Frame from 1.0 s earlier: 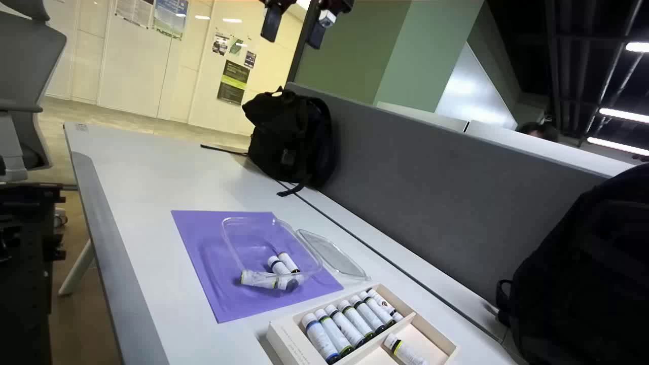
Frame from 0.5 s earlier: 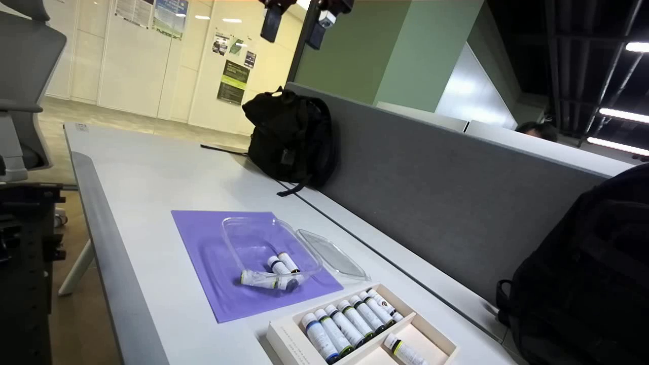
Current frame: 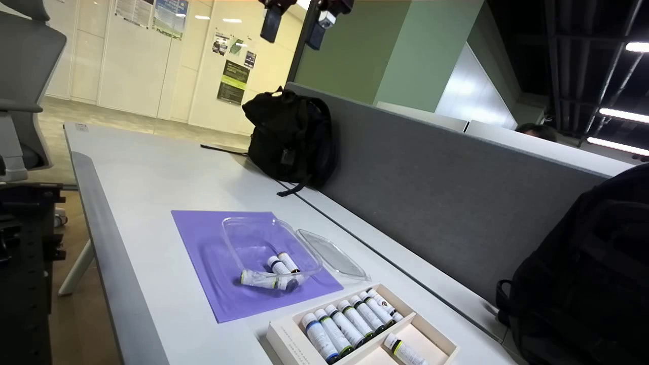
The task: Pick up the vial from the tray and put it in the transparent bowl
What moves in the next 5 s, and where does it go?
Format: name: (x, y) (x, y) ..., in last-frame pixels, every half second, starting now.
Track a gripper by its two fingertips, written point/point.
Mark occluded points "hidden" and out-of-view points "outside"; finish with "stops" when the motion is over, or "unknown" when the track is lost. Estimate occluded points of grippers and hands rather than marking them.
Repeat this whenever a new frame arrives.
gripper: (312, 46)/(270, 40) (313, 49)/(269, 41) (313, 50)/(269, 41) (379, 73)/(317, 65) (434, 83)/(363, 73) (431, 83)/(361, 73) (431, 83)/(361, 73) (447, 118)/(381, 106) (512, 222)/(453, 210) (552, 258)/(499, 251) (553, 256)/(499, 249)

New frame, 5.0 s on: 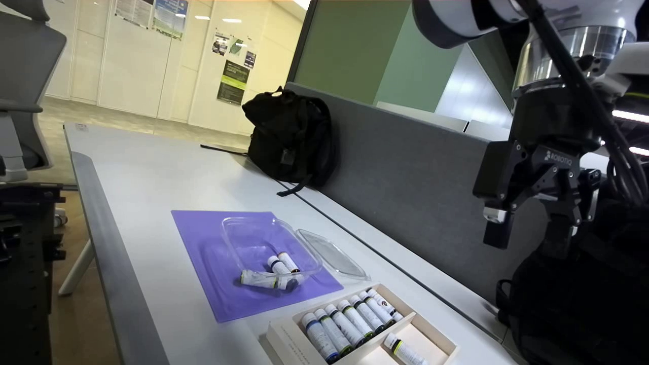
white vial with yellow-green band: (406, 352) (406, 352) (406, 352) (406, 352) (409, 351) (416, 349) (409, 308) (398, 257) (349, 221) (304, 221) (276, 247)
gripper: (553, 256)/(499, 249) (533, 280)/(491, 284) (464, 337)/(434, 351) (435, 346)/outside (427, 351)/outside (430, 360)/outside (463, 340)/(454, 341) (420, 263)/(412, 262) (353, 224)/(348, 220) (312, 219)/(308, 213) (304, 225)/(296, 212)

